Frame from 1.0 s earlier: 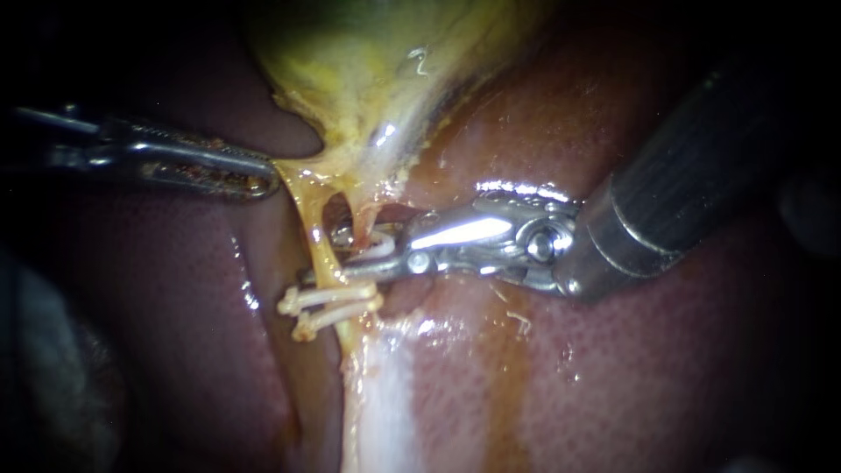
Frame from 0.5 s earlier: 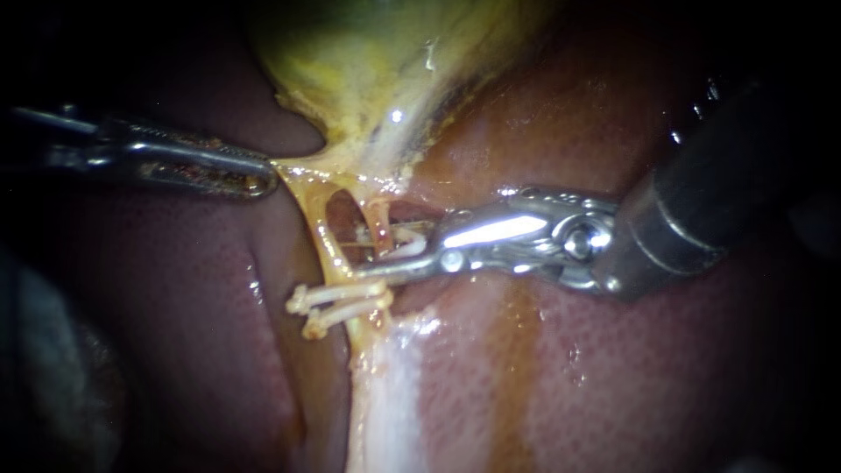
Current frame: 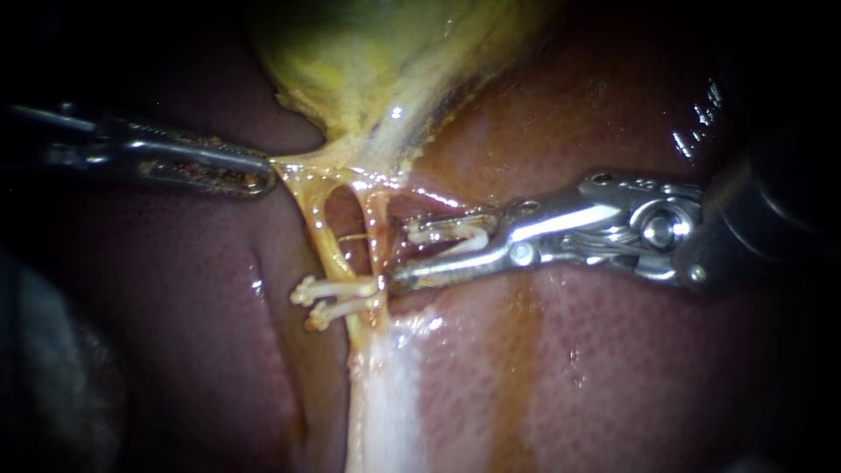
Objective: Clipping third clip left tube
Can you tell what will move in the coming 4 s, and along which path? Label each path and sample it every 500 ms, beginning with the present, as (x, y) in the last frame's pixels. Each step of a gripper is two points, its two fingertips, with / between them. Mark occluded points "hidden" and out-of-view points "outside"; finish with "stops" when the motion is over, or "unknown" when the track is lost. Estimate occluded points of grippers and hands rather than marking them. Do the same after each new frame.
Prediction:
white surgical clip: (445, 248) (440, 254) (381, 255) (363, 259) (343, 255) (316, 223) (308, 202) (304, 182) (304, 181)
yellowish duct tube: (334, 265) (334, 265) (332, 265) (333, 265) (335, 265) (339, 265) (338, 254) (328, 235) (328, 235)
right gripper: (405, 230)/(388, 281) (396, 236)/(378, 288) (338, 236)/(317, 288) (319, 242)/(301, 291) (299, 239)/(282, 287) (274, 207)/(255, 248) (259, 188)/(240, 229) (249, 169)/(231, 205) (247, 169)/(233, 202)

